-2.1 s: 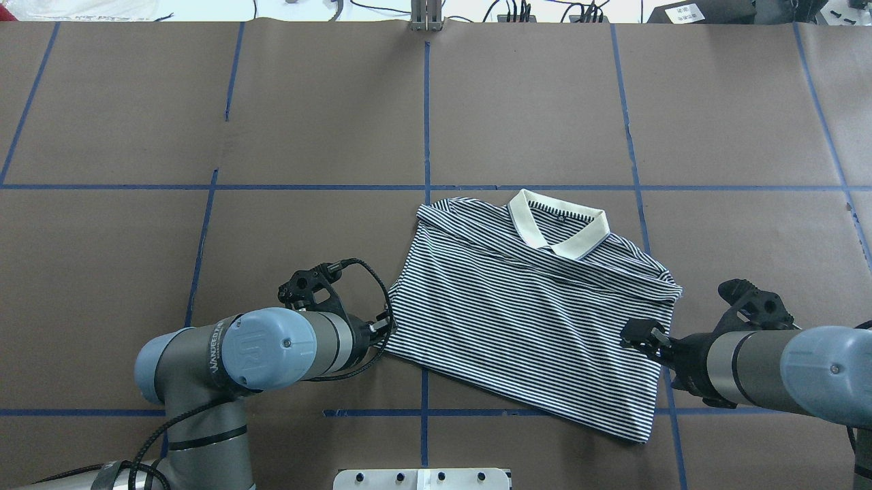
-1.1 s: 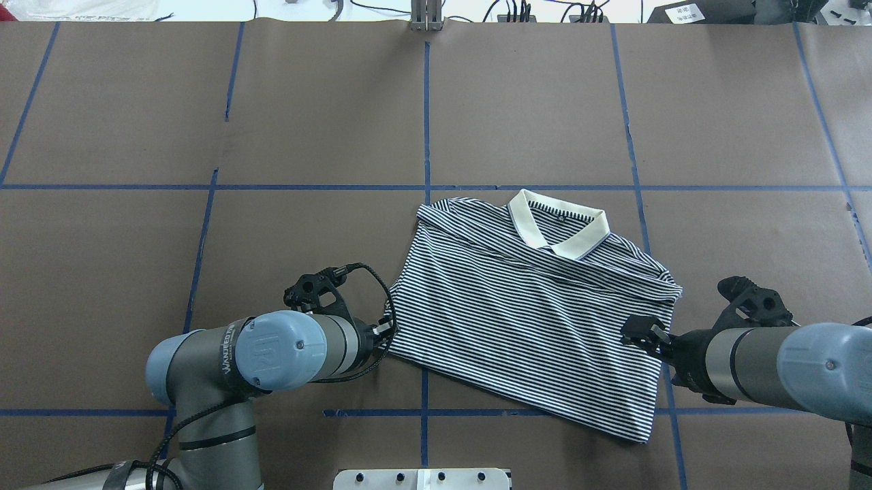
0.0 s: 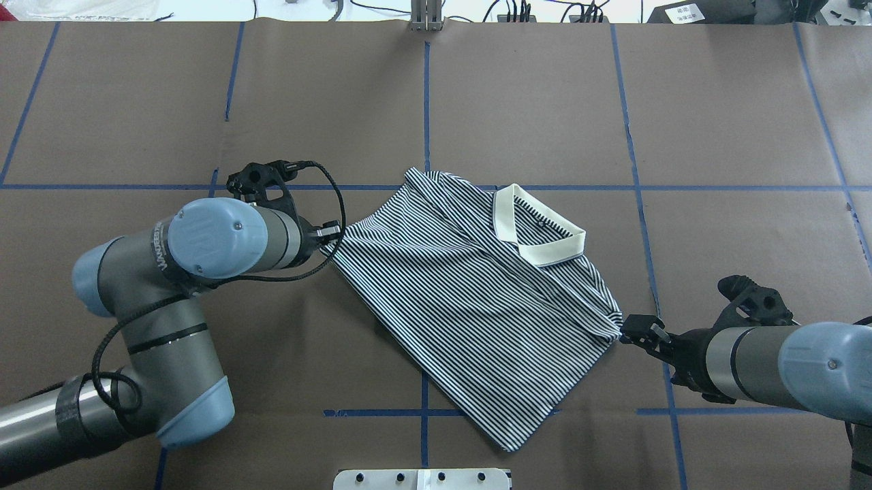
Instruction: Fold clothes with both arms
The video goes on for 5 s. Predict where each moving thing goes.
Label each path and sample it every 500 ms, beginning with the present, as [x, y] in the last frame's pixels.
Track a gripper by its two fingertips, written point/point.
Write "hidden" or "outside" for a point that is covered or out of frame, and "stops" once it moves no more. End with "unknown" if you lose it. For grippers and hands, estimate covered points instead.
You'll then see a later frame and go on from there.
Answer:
striped polo shirt with white collar: [480, 299] [412, 243] [381, 216] stops
robot's left gripper: [320, 241]/[321, 240] [304, 133]/[305, 132] [284, 96]/[289, 94] [250, 140]/[264, 137] [240, 157]/[255, 153] [242, 161]/[257, 155] [244, 164]/[260, 158] [248, 165]/[263, 159] [250, 167]/[265, 161] [246, 170]/[262, 164] [246, 173]/[261, 167]
robot's right gripper: [627, 337]/[674, 374] [617, 328]/[664, 366] [578, 303]/[621, 341] [471, 275]/[519, 302] [412, 287]/[466, 285] [397, 297]/[447, 282] [422, 312]/[469, 295] [476, 314]/[523, 291] [506, 301]/[553, 276] [430, 279]/[478, 259] [421, 292]/[468, 272]

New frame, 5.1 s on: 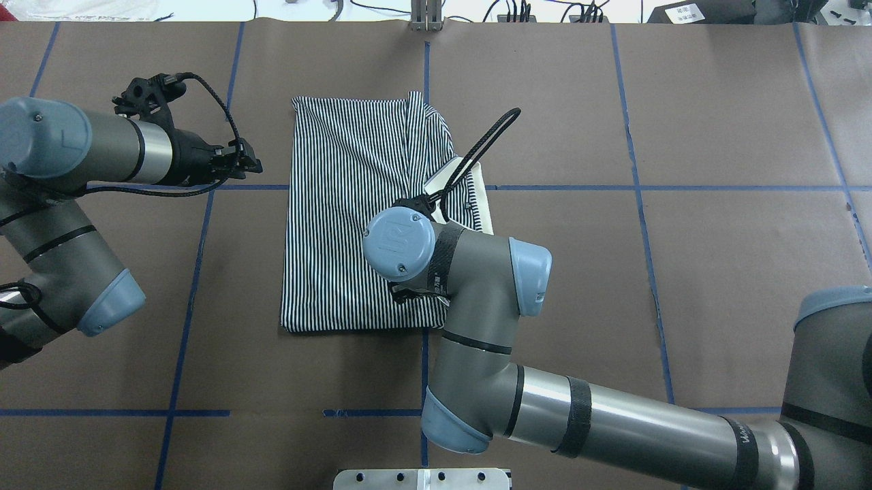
robot's right gripper: [423, 293]/[469, 273] [431, 295]/[477, 275] [446, 282]/[491, 262] [501, 277]/[547, 255] [459, 257]/[508, 238] [414, 256]/[450, 244] [412, 261]/[444, 251] [418, 262]/[442, 253] [432, 259]/[433, 259] [450, 252]/[450, 252] [468, 272]/[477, 269]

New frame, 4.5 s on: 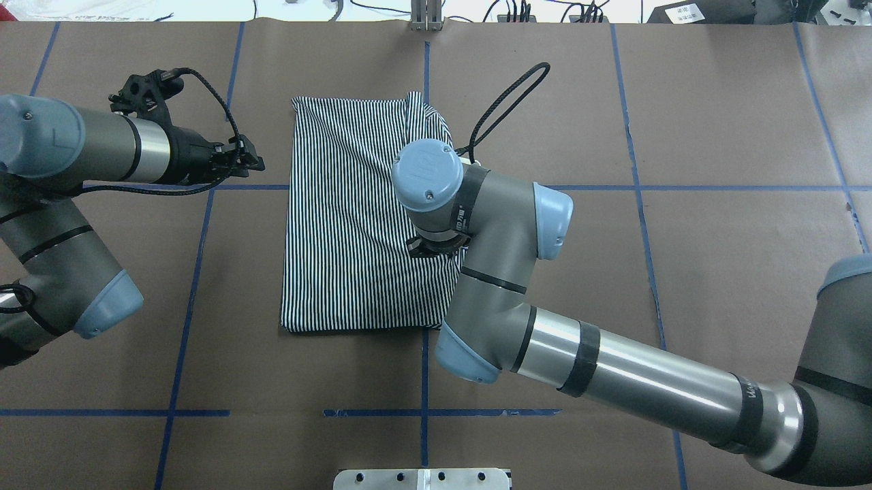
robot's left gripper: [249, 171]/[264, 165] [249, 170]/[264, 163] [249, 170]/[264, 163] [240, 174]/[255, 168] [238, 175]/[253, 169] [239, 174]/[254, 168] [237, 179]/[252, 173] stops
robot's right gripper: [453, 253]/[453, 253] [467, 273]/[479, 269] [452, 248]/[499, 235] [428, 192]/[475, 181] [444, 175]/[489, 165] [471, 150]/[517, 140] [442, 187]/[490, 192] [440, 266]/[475, 287] [440, 289]/[465, 311] [440, 294]/[469, 320] [442, 298]/[466, 318]

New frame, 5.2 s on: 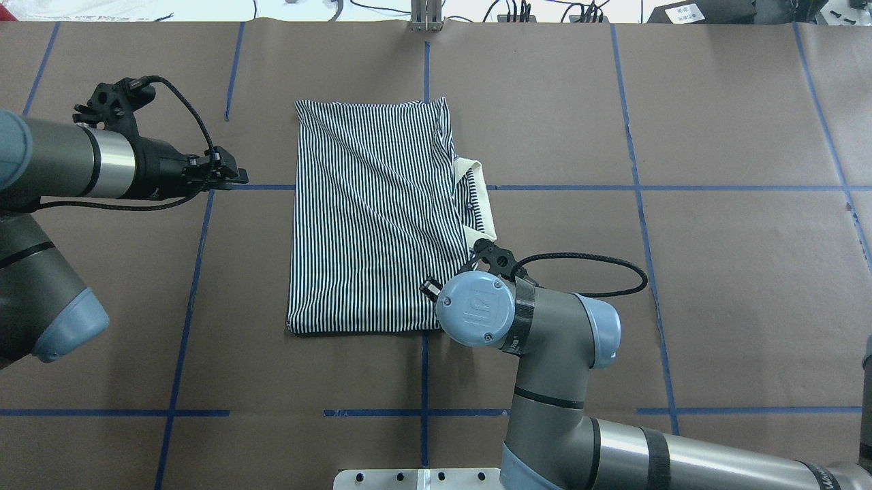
striped polo shirt with white collar: [386, 219] [386, 219] [386, 219] [389, 225] [392, 230] [392, 230] [392, 230] [392, 230] [392, 230] [401, 246] [418, 278]
robot's left gripper: [233, 183]/[247, 177] [232, 184]/[247, 177] [232, 184]/[247, 177] [256, 204]/[271, 193] [303, 298]/[319, 283] [300, 337]/[318, 323] [298, 345]/[315, 331] [300, 351]/[317, 337] [307, 348]/[312, 345] [311, 343]/[311, 343] [315, 357]/[316, 357]
robot's right gripper: [447, 305]/[462, 317] [448, 311]/[454, 316] [451, 312]/[453, 313] [463, 314]/[465, 316] [466, 320]/[468, 322] [466, 320]/[468, 322] [466, 320]/[468, 322] [465, 321]/[468, 322] [466, 321]/[468, 323] [467, 321]/[469, 323] [495, 379]/[497, 381]

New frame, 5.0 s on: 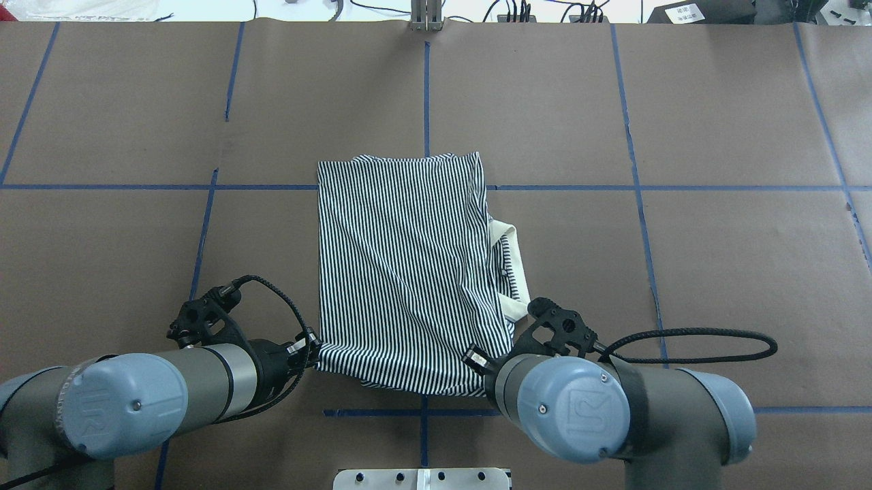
striped polo shirt with white collar: [416, 275] [436, 303] [435, 269] [435, 261] [432, 250] [431, 245] stops
robot's left gripper: [314, 356]/[315, 356] [327, 361]/[328, 361] [339, 296]/[339, 296] [342, 237]/[342, 237] [338, 186]/[339, 186] [312, 152]/[332, 141] [342, 180]/[347, 177] [398, 212]/[399, 212] [410, 204]/[410, 204] [378, 153]/[378, 154] [353, 104]/[353, 104]
robot's right gripper: [492, 371]/[494, 373] [517, 397]/[520, 399] [507, 304]/[510, 306] [490, 228]/[493, 230] [478, 182]/[484, 186] [492, 120]/[526, 138] [525, 126]/[571, 149] [546, 128]/[593, 151] [550, 131]/[597, 154] [554, 138]/[600, 160] [565, 144]/[612, 165]

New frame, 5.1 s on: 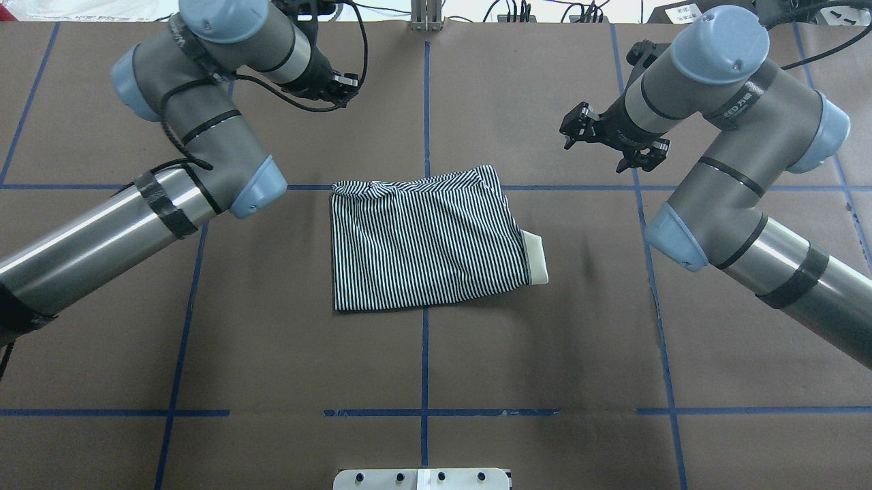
robot's left gripper: [339, 104]/[339, 104] [190, 106]/[191, 106] outside outside outside outside outside outside outside outside outside
robot's right gripper: [573, 146]/[620, 166] [678, 148]/[730, 157] outside outside outside outside outside outside outside stops

